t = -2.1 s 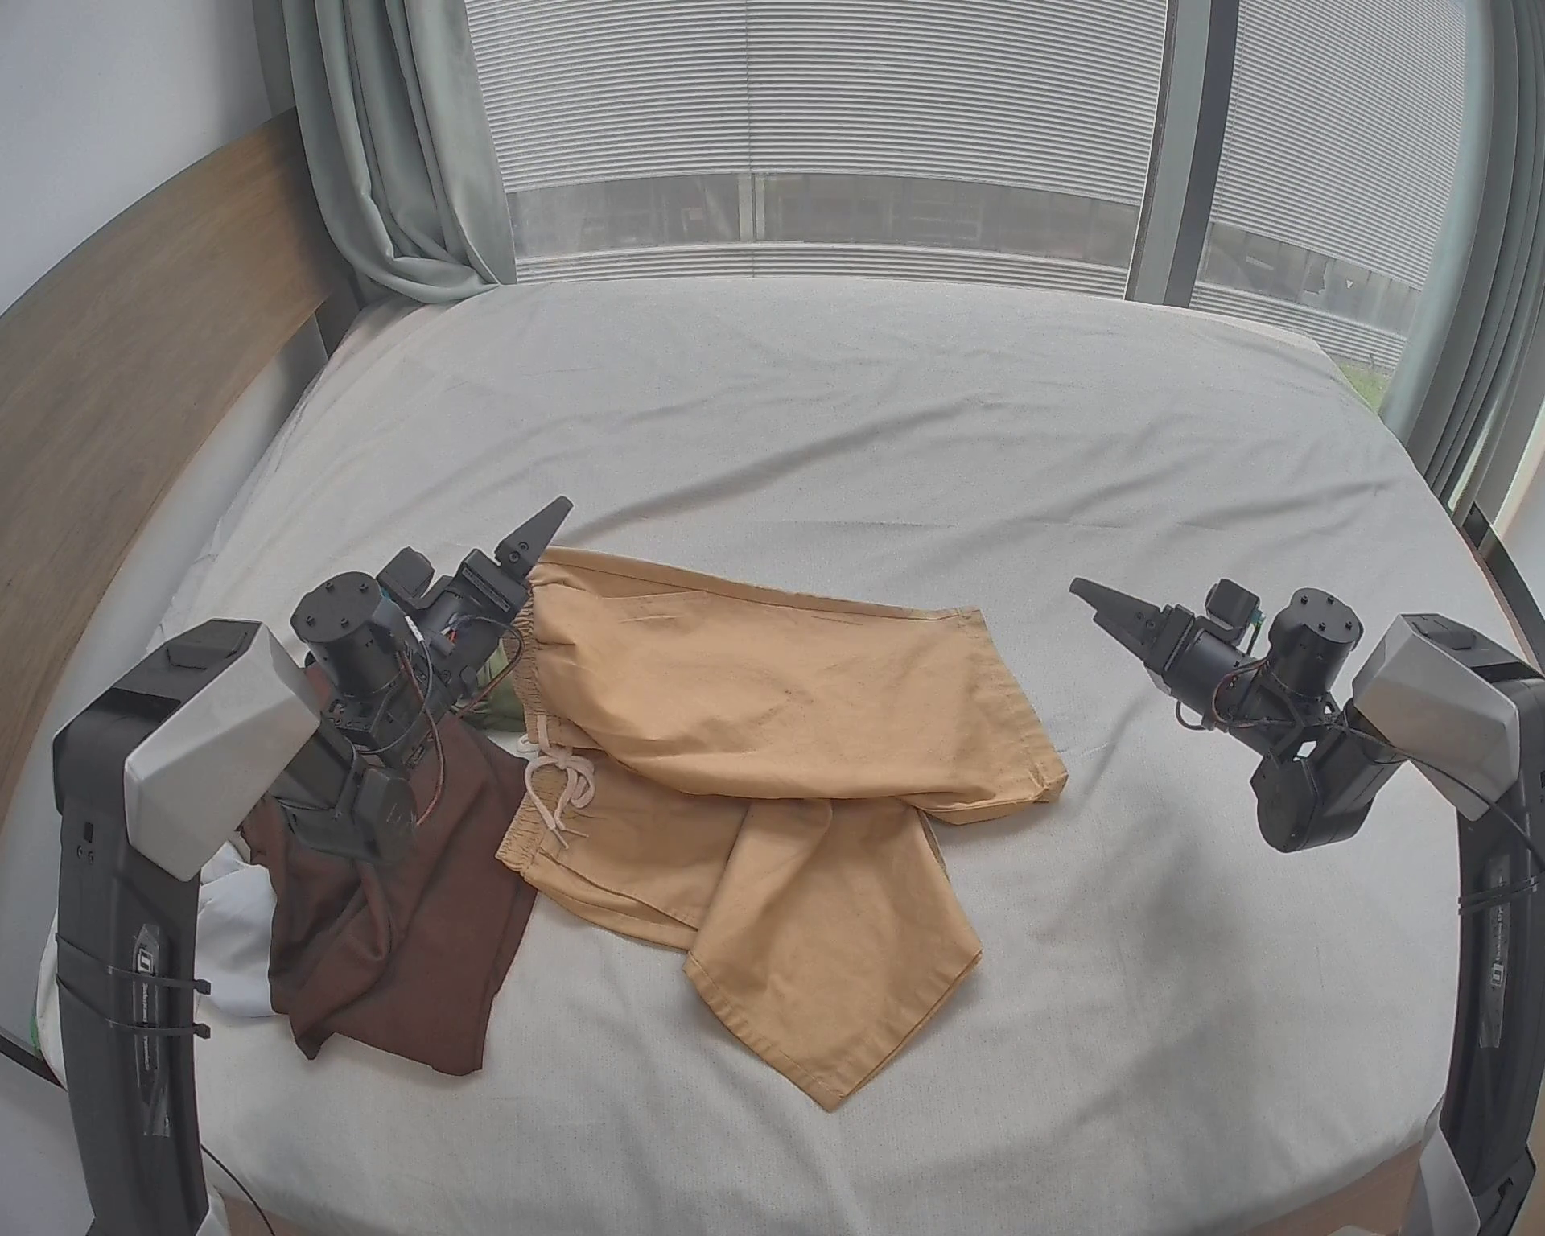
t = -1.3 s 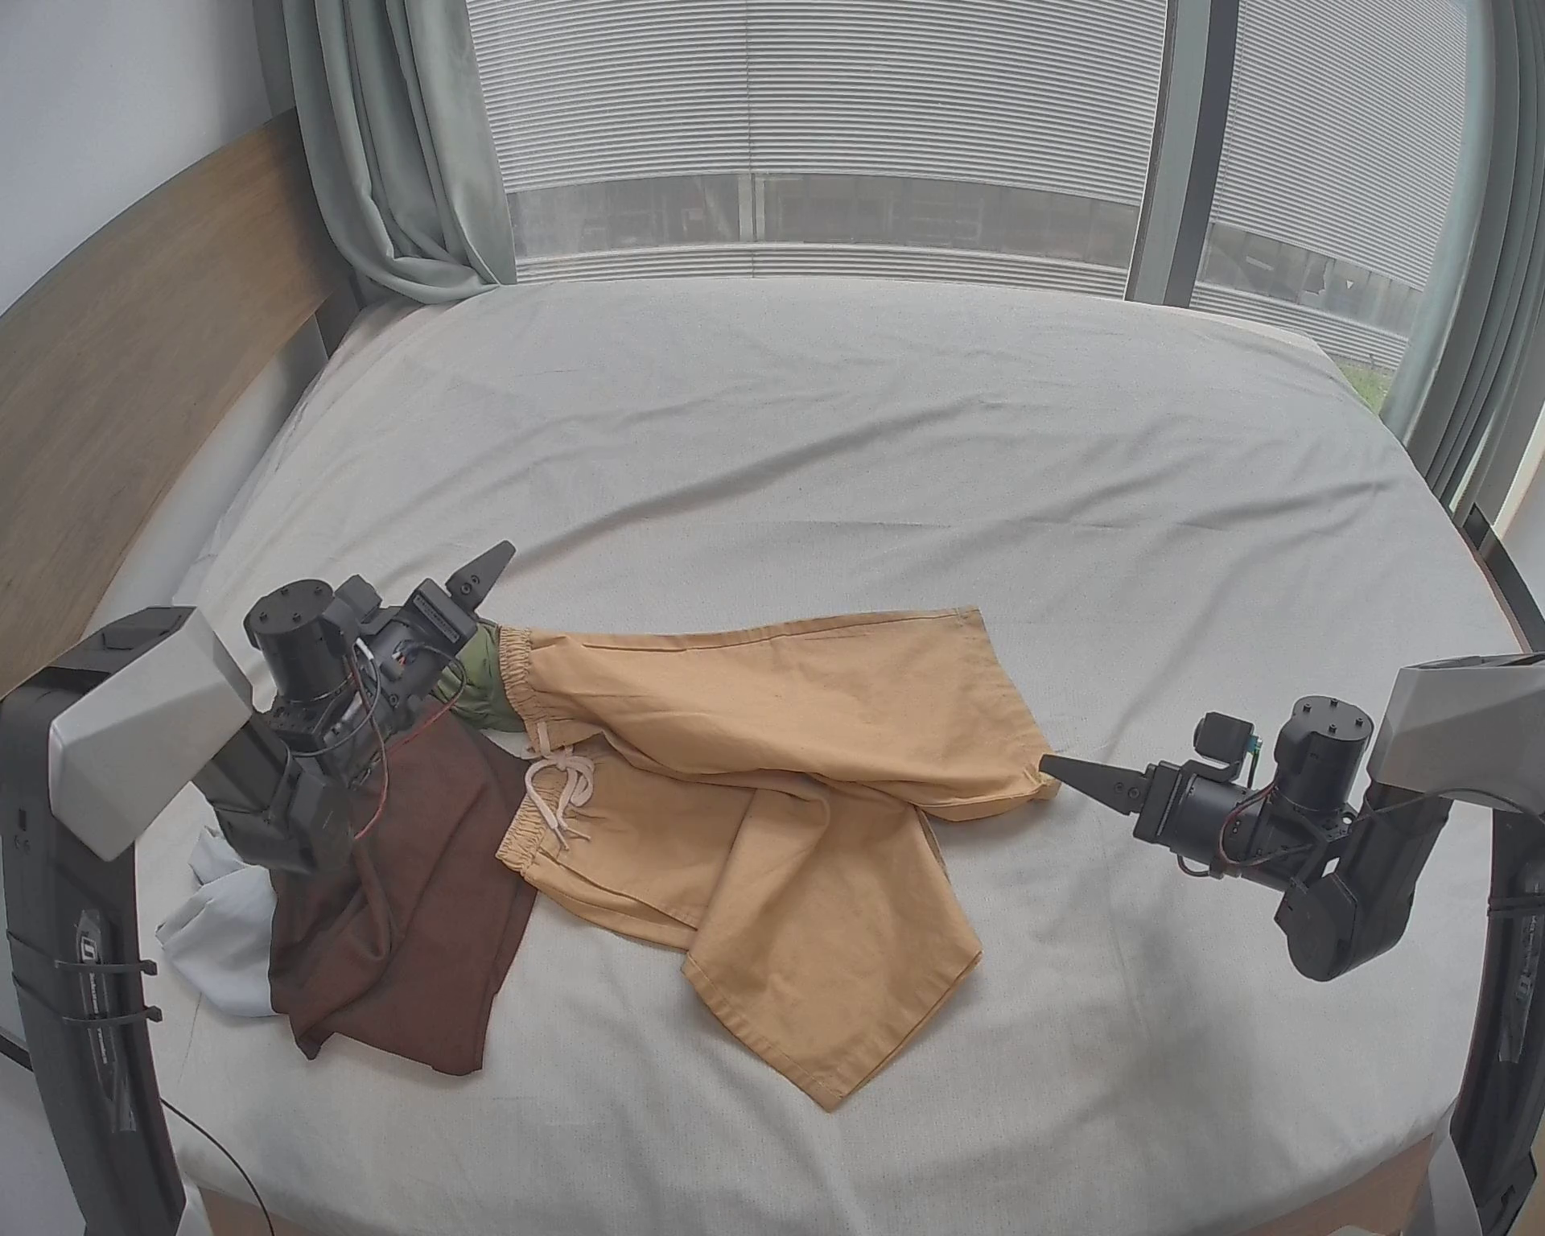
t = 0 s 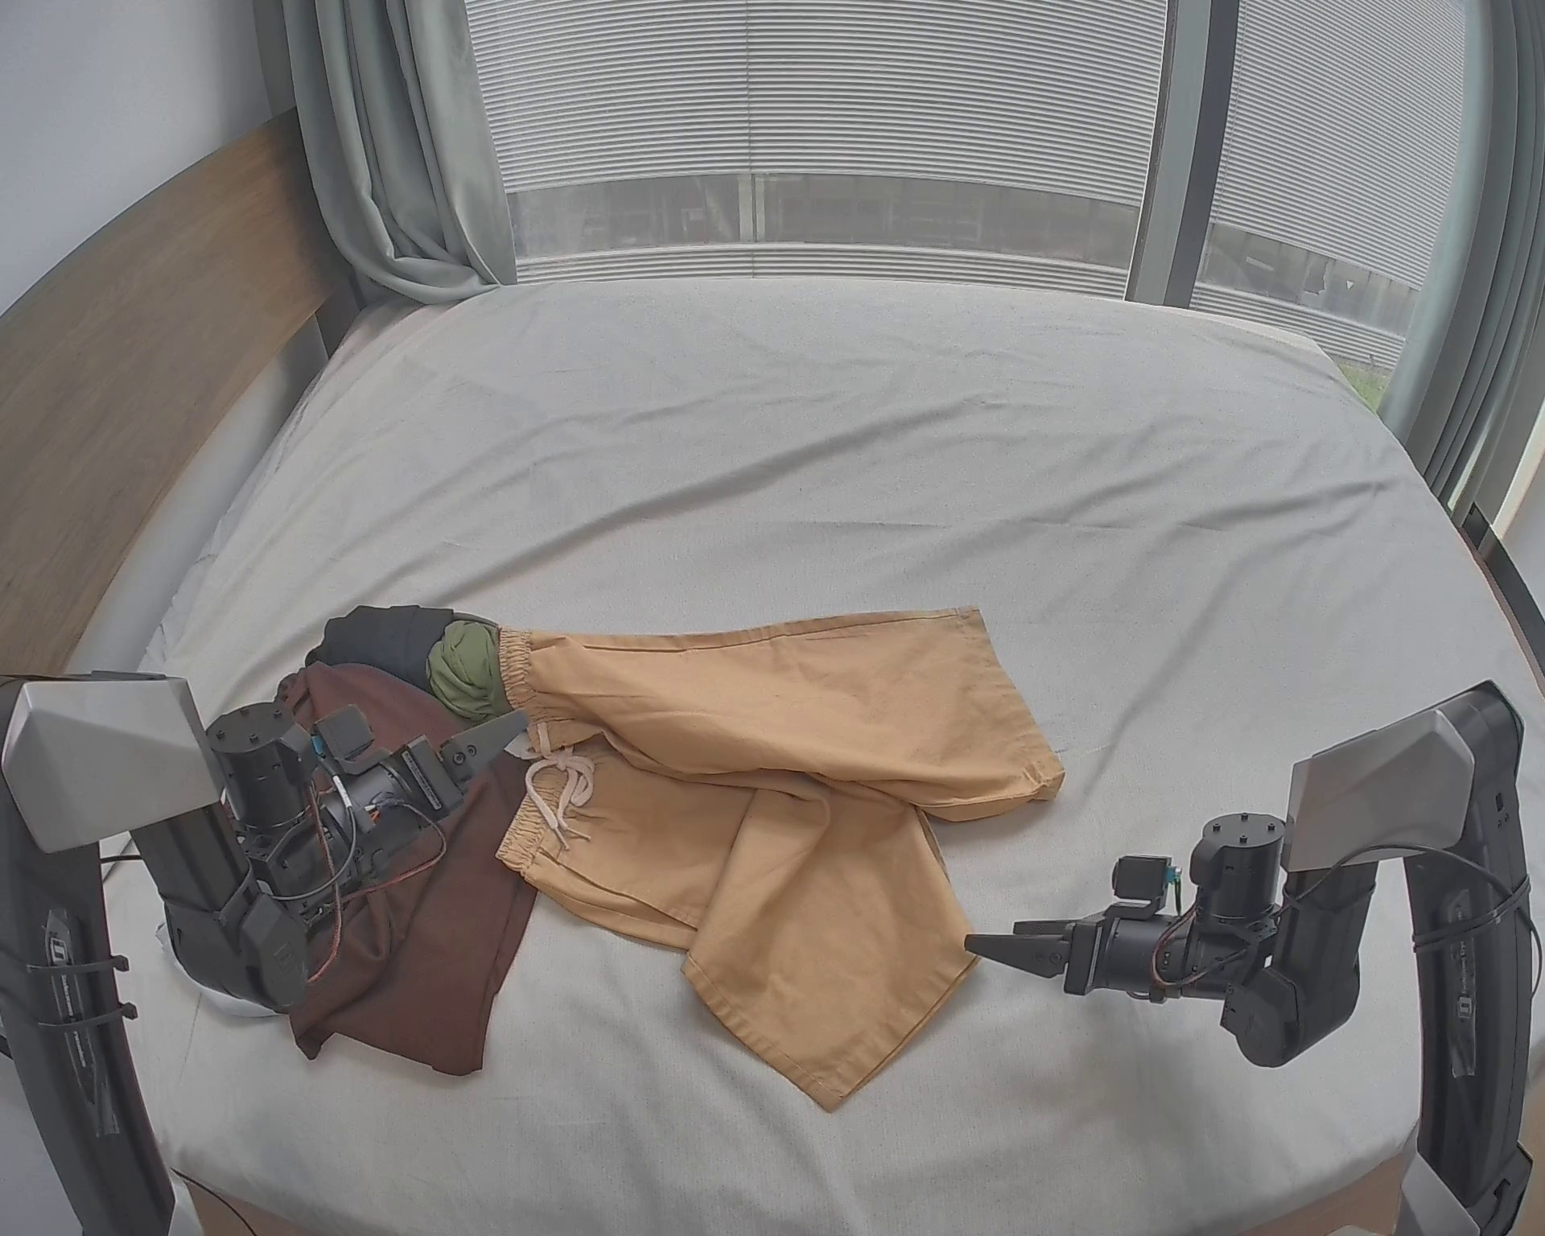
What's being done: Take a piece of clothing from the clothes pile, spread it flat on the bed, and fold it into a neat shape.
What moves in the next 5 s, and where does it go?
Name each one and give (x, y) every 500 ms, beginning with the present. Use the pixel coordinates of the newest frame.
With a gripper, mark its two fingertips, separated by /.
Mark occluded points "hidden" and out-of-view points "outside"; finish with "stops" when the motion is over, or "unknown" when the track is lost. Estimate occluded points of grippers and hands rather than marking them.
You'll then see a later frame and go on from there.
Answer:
robot's left gripper: (468, 751)/(522, 716) (469, 750)/(523, 716) (473, 747)/(527, 713) (475, 741)/(529, 707) (475, 737)/(530, 703) (477, 738)/(532, 704) (485, 742)/(540, 709) (486, 753)/(543, 723) (489, 800)/(551, 778) (493, 837)/(556, 814) (498, 850)/(559, 827)
robot's right gripper: (971, 934)/(1019, 921) (999, 987)/(1052, 919) (964, 990)/(1014, 918) (935, 958)/(991, 888) (949, 934)/(985, 893) (1004, 901)/(1007, 898) (1043, 840)/(1047, 837) (1025, 836)/(1074, 791) (1091, 805)/(1158, 752) (1125, 800)/(1194, 753) (1121, 795)/(1190, 750)

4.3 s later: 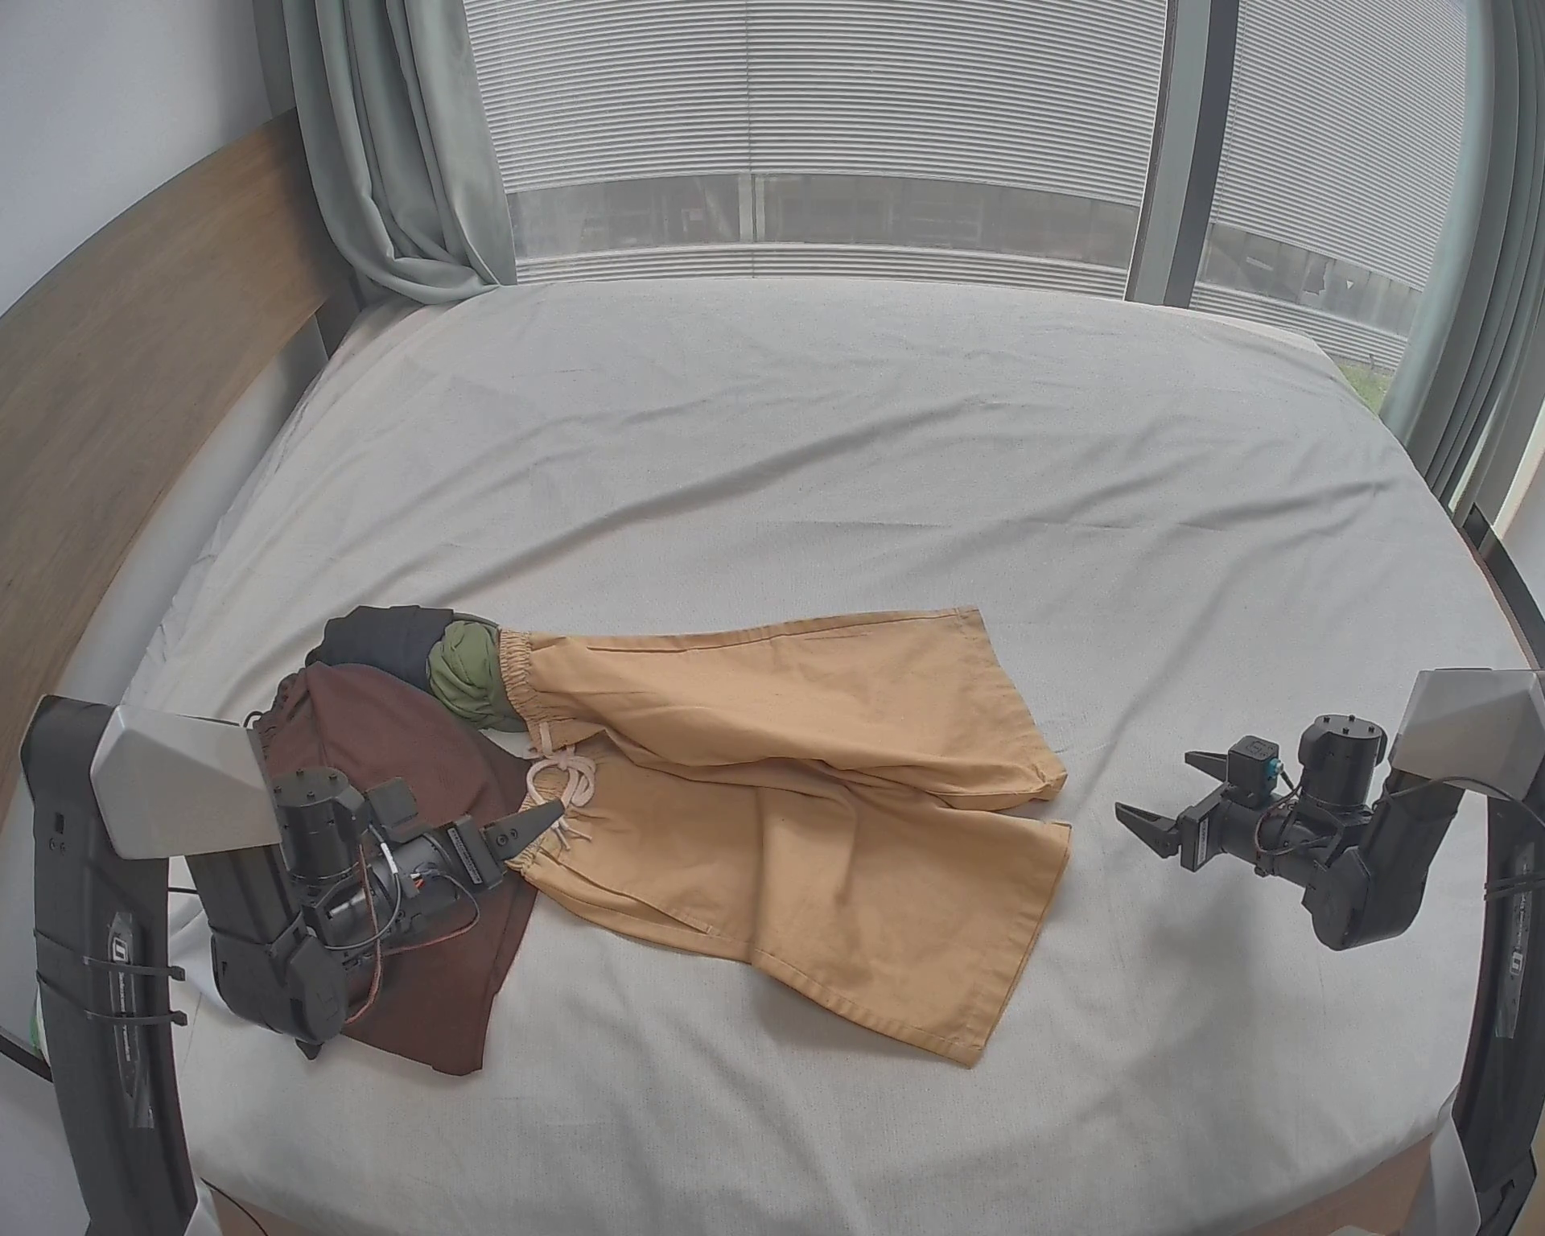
robot's left gripper: (495, 826)/(558, 804) (493, 846)/(554, 823) (522, 842)/(529, 839) stops
robot's right gripper: (1122, 802)/(1190, 755) (1123, 794)/(1192, 749) (1119, 801)/(1187, 755) (1022, 923)/(1090, 892) (966, 1009)/(1033, 978) (946, 1049)/(1016, 1023) (916, 1061)/(987, 1040) (911, 1062)/(978, 1047) (944, 1050)/(947, 1050) (964, 1057)/(968, 1057) (938, 1050)/(1009, 1038)

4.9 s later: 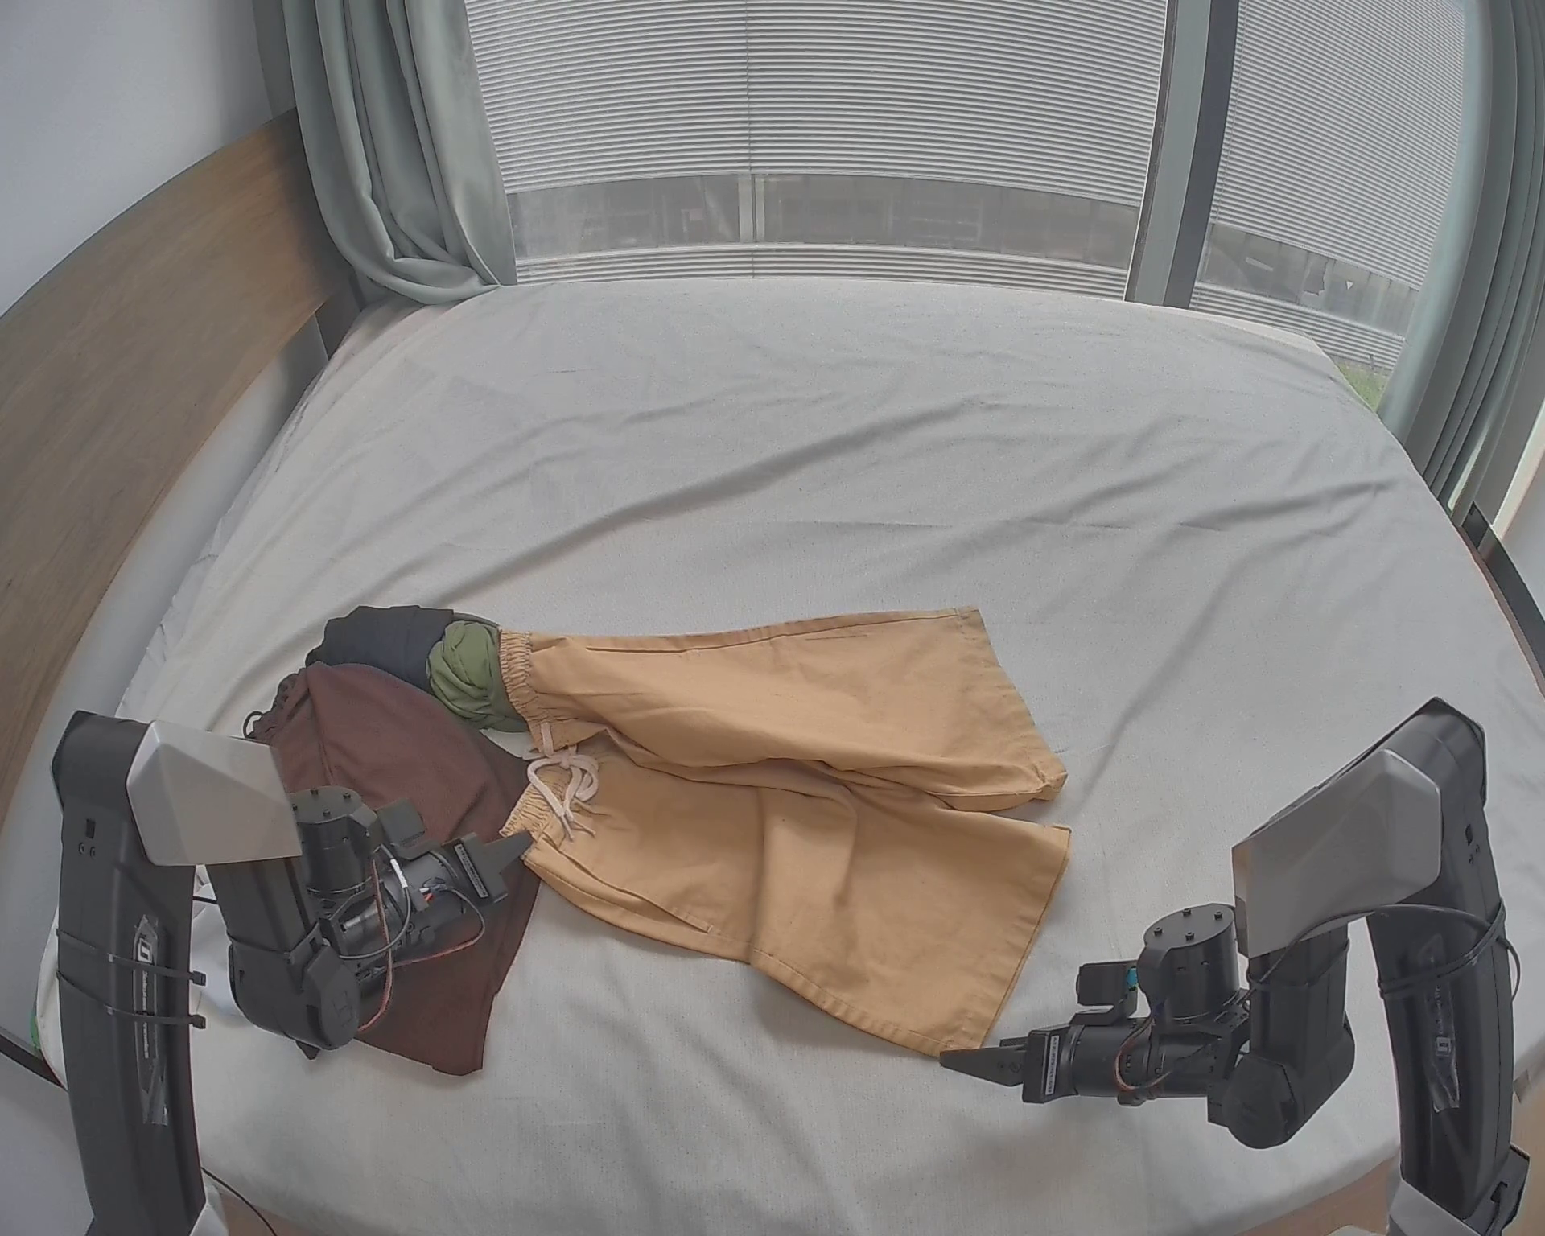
tan drawstring shorts: (799, 809) (799, 809) (799, 809) (799, 809) (794, 826) (785, 857) (782, 876) (785, 884) (787, 891) (787, 881) (787, 863)
robot's left gripper: (523, 836)/(527, 835) (524, 835)/(528, 834) (524, 835)/(529, 834) (524, 839)/(528, 837) (509, 867)/(514, 866) (471, 945)/(476, 945) (464, 1003)/(469, 1003) (470, 1034)/(476, 1035) (477, 1048)/(482, 1049) (480, 998)/(485, 998) (479, 952)/(484, 952)
robot's right gripper: (949, 1051)/(1005, 1041) (925, 1040)/(999, 1027) (946, 1035)/(966, 1032) (958, 1039)/(962, 1038) (1001, 1061)/(1006, 1061) (1034, 1072)/(1039, 1071) (1055, 1082)/(1059, 1081) (1071, 1085)/(1075, 1084) (1070, 1092)/(1074, 1091) (1073, 1041)/(1077, 1039) (1077, 984)/(1080, 983)

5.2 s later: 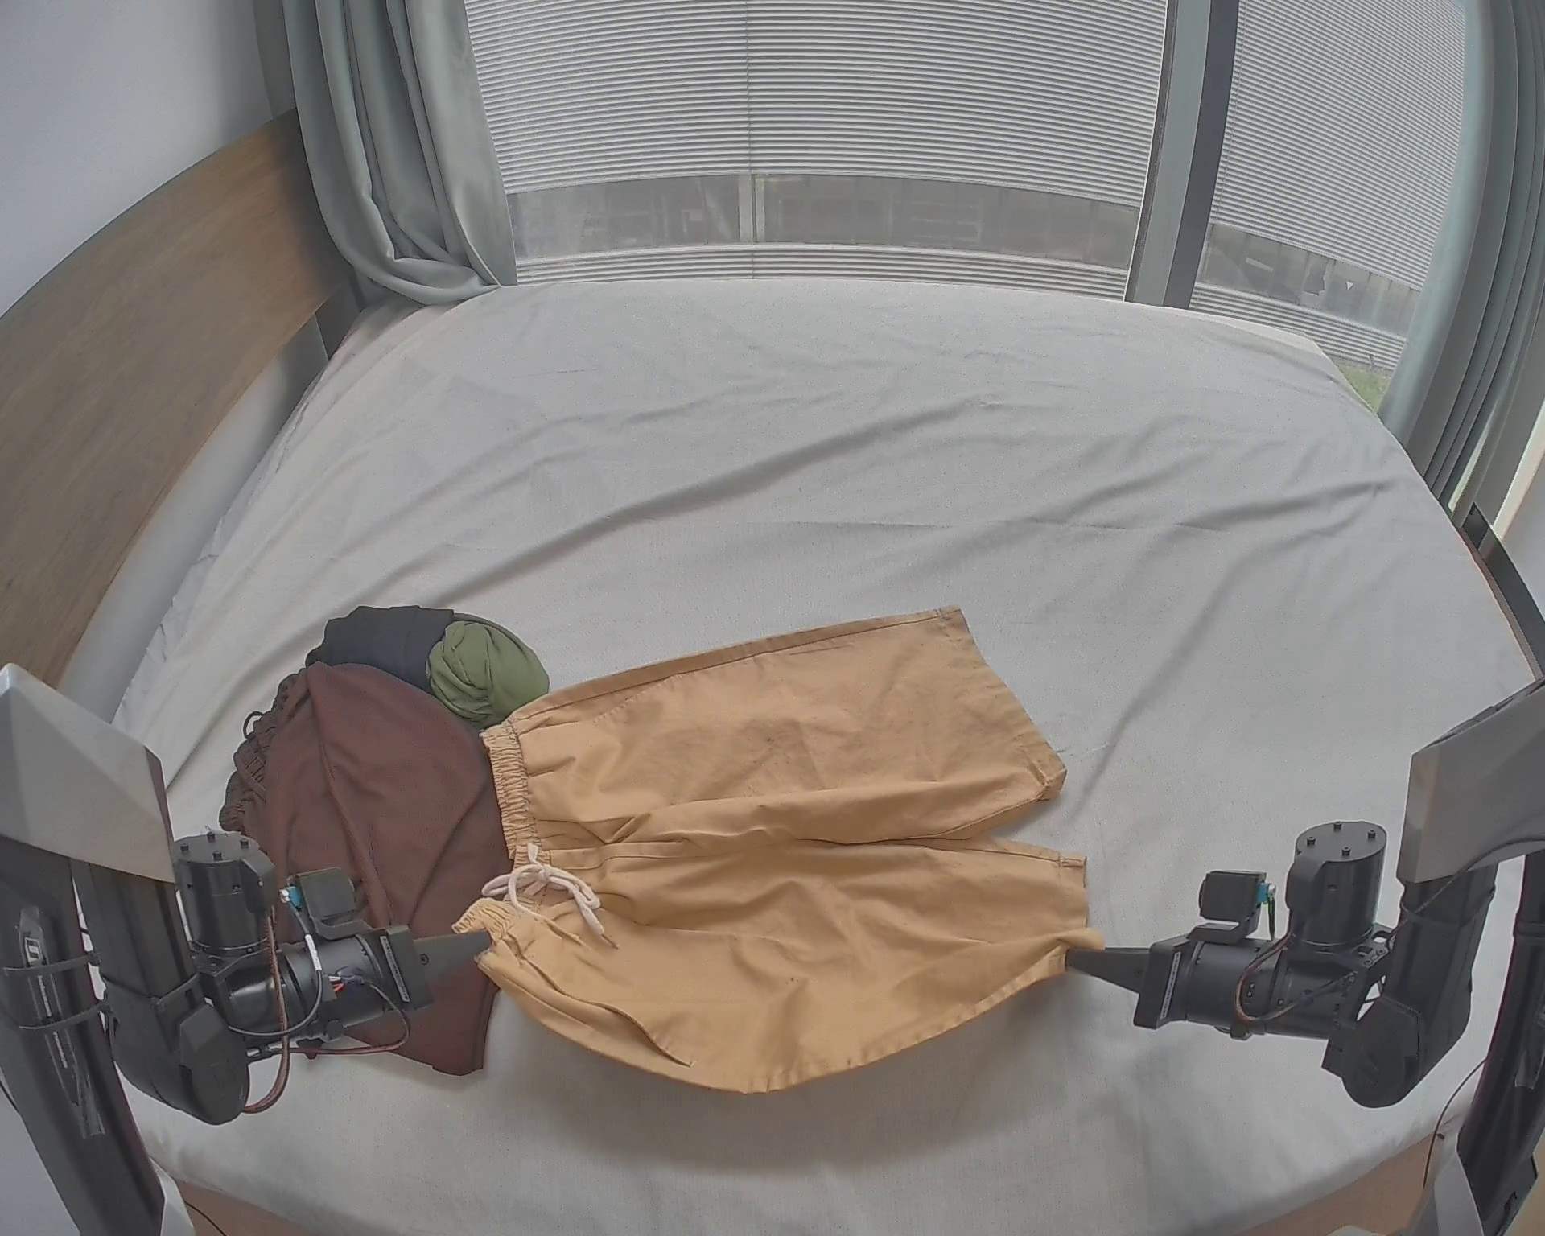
tan drawstring shorts: (787, 855) (788, 826) (789, 798) (790, 773) (792, 759) (794, 743) (793, 732) (788, 735) (782, 741) stops
robot's left gripper: (481, 937)/(485, 937) (478, 886)/(482, 884) (470, 837)/(474, 834) (468, 808)/(472, 804) (465, 786)/(469, 782) (457, 755)/(461, 751) (459, 733)/(463, 729) (469, 718)/(472, 714) (470, 725)/(473, 720) stops
robot's right gripper: (1073, 953)/(1077, 952) (1085, 845)/(1088, 845) (1089, 777)/(1092, 777) (1091, 698)/(1095, 699) (1088, 639)/(1092, 641) (1082, 597)/(1086, 599) (1064, 581)/(1068, 583) (1028, 580)/(1032, 581) (1006, 587)/(1009, 588) (985, 589)/(988, 591) (976, 591)/(988, 596)

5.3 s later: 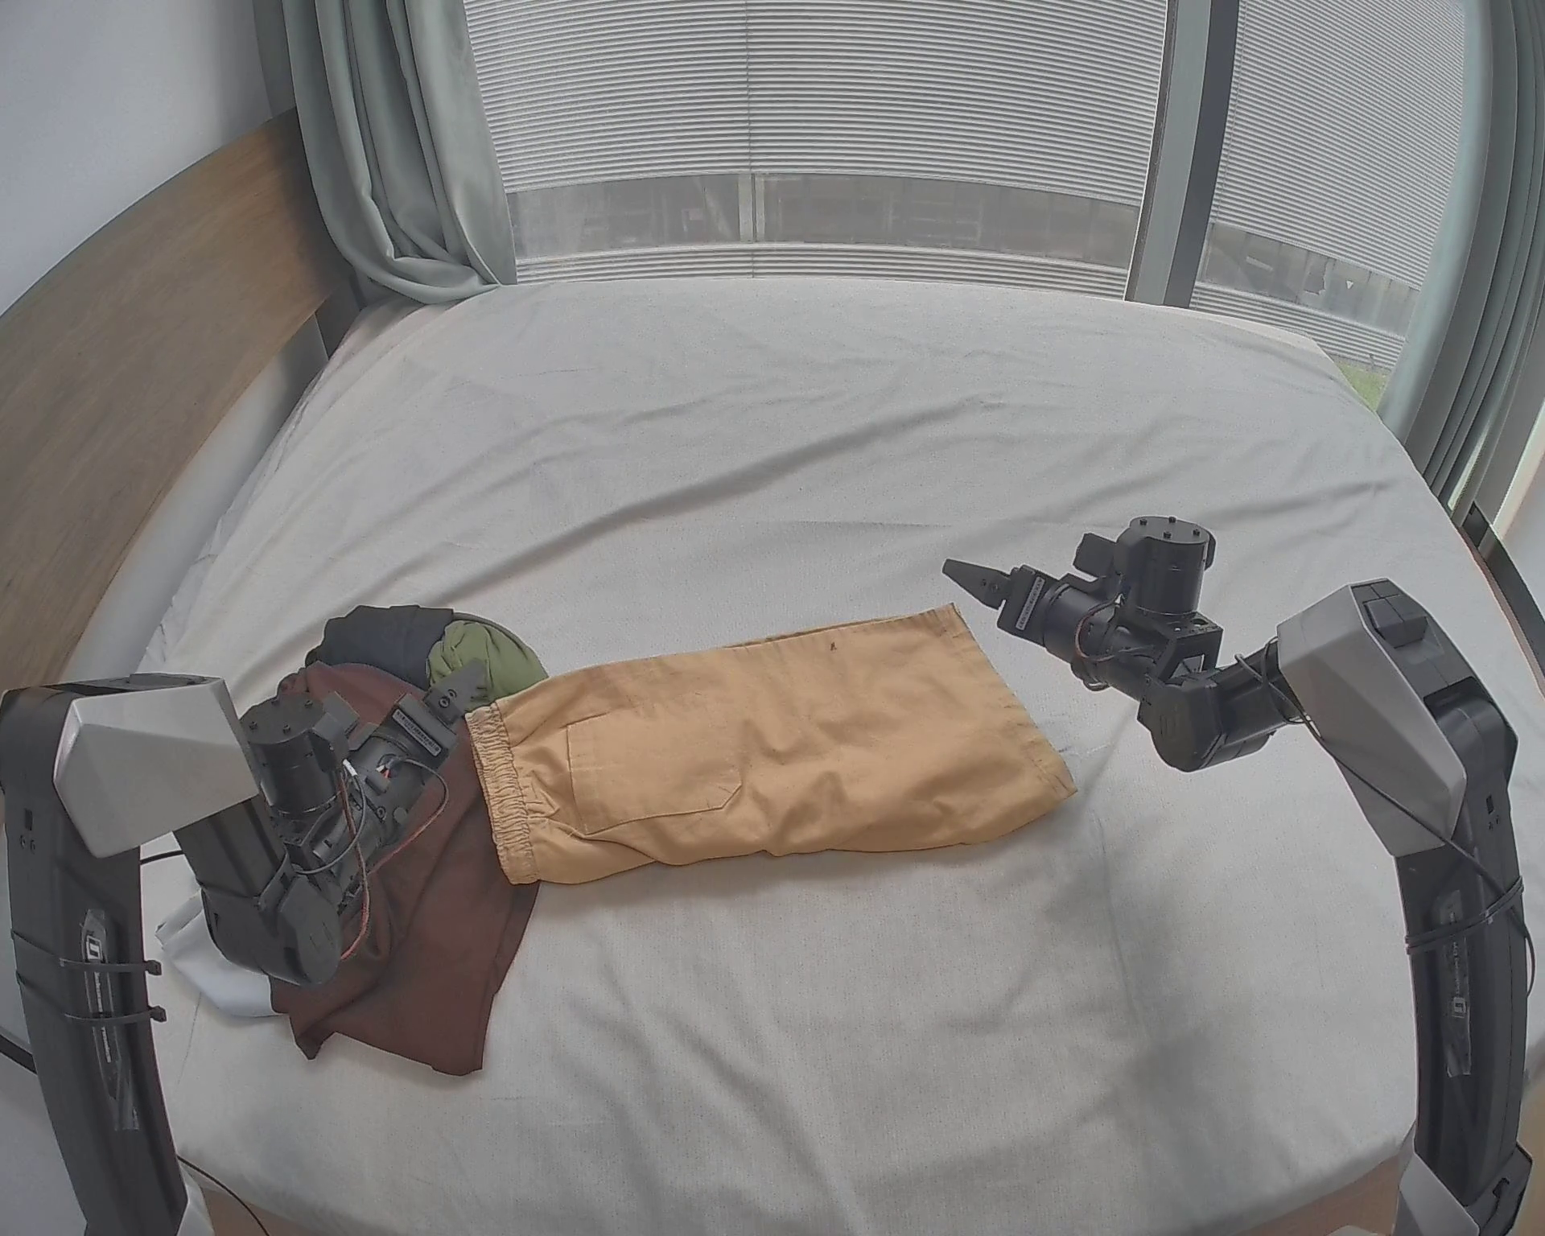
tan drawstring shorts: (770, 751) (770, 751) (770, 751) (770, 751) (770, 751) (770, 751) (770, 751) (770, 751) (777, 761) (802, 801) (857, 847)
robot's left gripper: (429, 726)/(478, 665) (432, 715)/(483, 652) (461, 713)/(516, 651) (467, 736)/(532, 687) (470, 754)/(539, 709) (470, 757)/(538, 712) (469, 756)/(538, 711) (470, 757)/(538, 712) (470, 758)/(538, 713) (472, 764)/(540, 720) (491, 784)/(559, 743)
robot's right gripper: (951, 564)/(1020, 591) (966, 603)/(1037, 632) (1003, 690)/(1070, 703) (994, 775)/(1061, 783) (974, 795)/(1036, 813) (965, 806)/(1027, 826) (942, 766)/(997, 799) (946, 768)/(979, 790) (968, 787)/(972, 789) (1009, 854)/(1013, 855) (1083, 886)/(1087, 887)

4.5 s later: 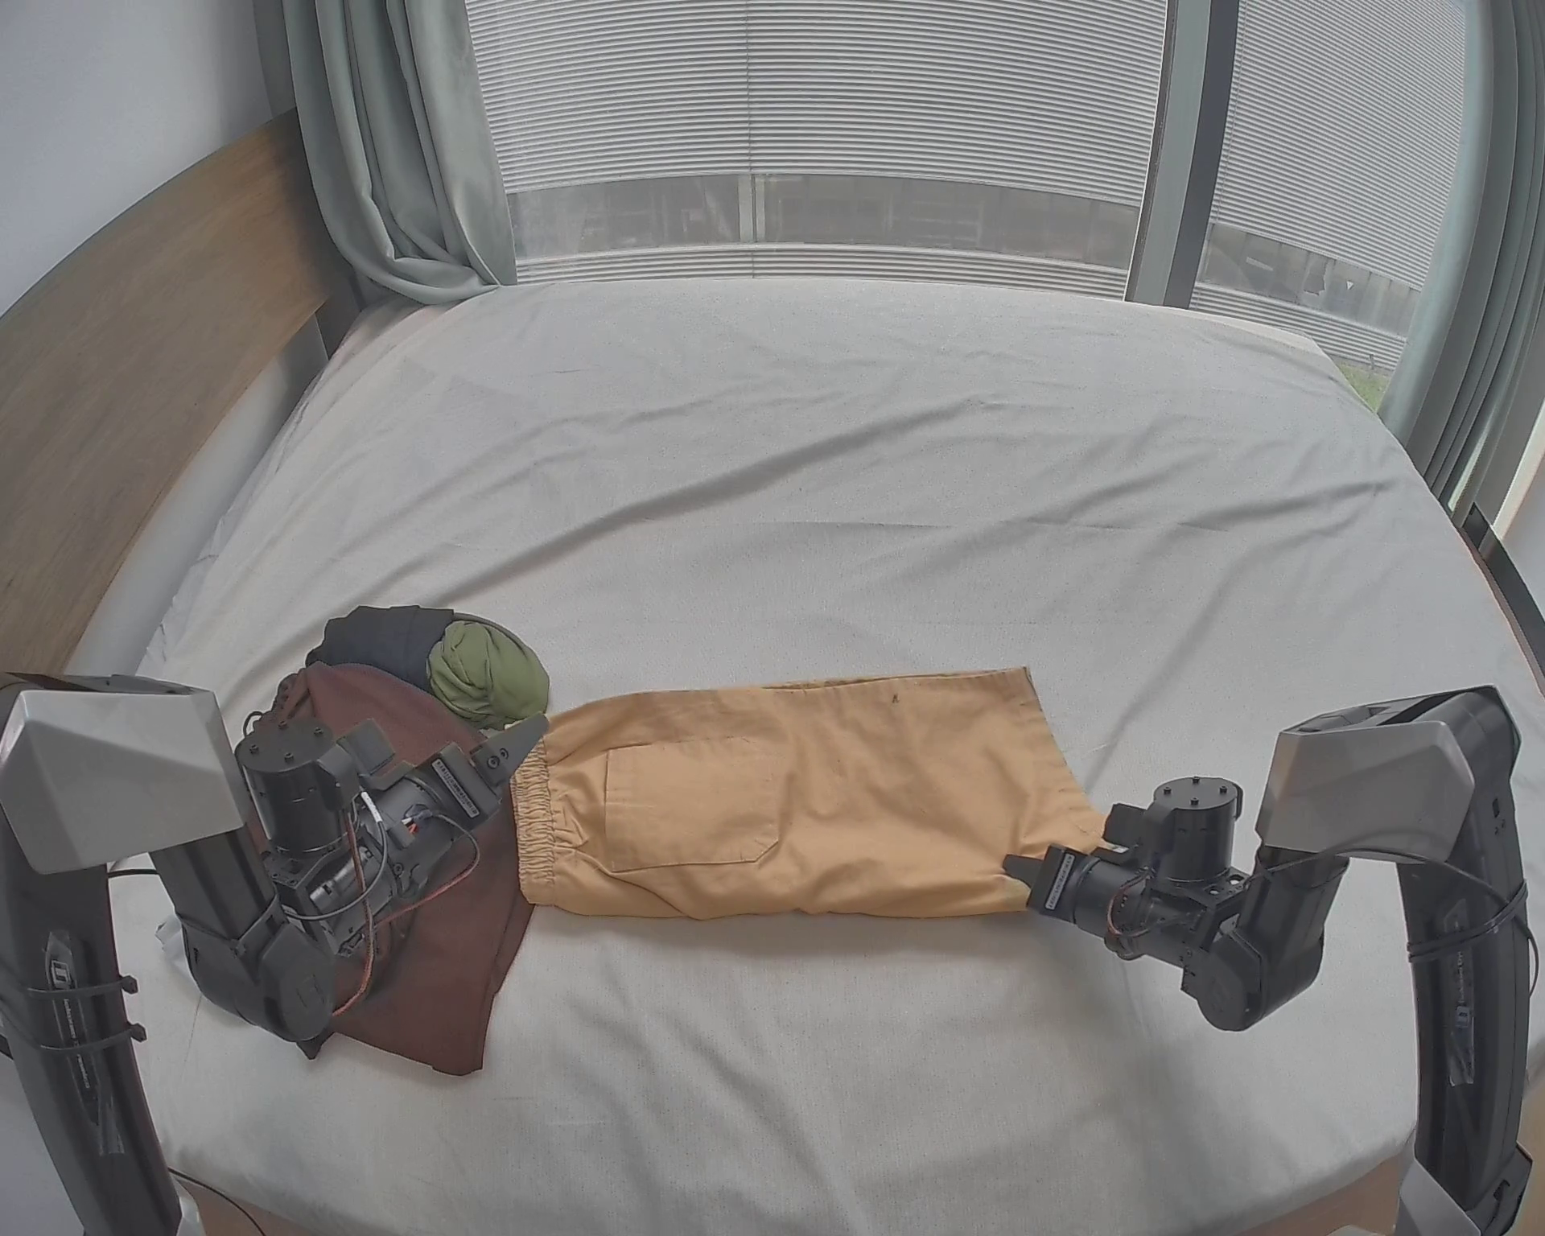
tan drawstring shorts: (802, 801) (857, 847) (864, 857) (864, 857) (864, 857) (864, 857) (864, 857) (864, 857) (860, 856) (840, 852) (793, 859)
robot's left gripper: (472, 764)/(540, 720) (491, 784)/(559, 743) (511, 810)/(585, 788) (516, 817)/(584, 798) (527, 861)/(593, 842) (572, 885)/(633, 858) (608, 885)/(670, 859) (625, 879)/(656, 865) (630, 869)/(637, 865) (598, 848)/(605, 844) (540, 832)/(546, 827)
robot's right gripper: (1009, 854)/(1013, 855) (1083, 886)/(1087, 887) (1042, 944)/(1115, 950) (981, 1034)/(1060, 1013) (971, 996)/(1049, 974) (973, 984)/(1050, 963) (969, 984)/(1046, 963) (968, 978)/(1045, 958) (998, 899)/(1072, 897) (1020, 904)/(1092, 909) (1011, 920)/(1083, 923)

